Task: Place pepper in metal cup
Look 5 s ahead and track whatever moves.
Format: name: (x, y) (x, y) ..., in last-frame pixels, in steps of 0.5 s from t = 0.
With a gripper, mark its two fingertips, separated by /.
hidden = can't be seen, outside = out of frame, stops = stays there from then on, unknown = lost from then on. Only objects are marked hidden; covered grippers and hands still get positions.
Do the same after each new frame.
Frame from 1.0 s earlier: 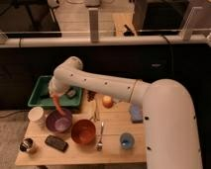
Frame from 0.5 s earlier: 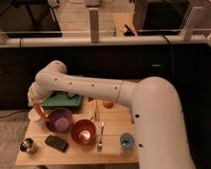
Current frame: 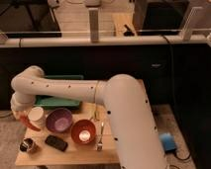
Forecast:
red chili pepper: (28, 124) (27, 133) (28, 139) (29, 143) (29, 145) stops
robot's right gripper: (18, 116)/(16, 117) (15, 129)/(13, 130) (19, 135)/(17, 136) (18, 140)/(16, 141) (20, 140)/(11, 148) (26, 133)/(3, 153) stops

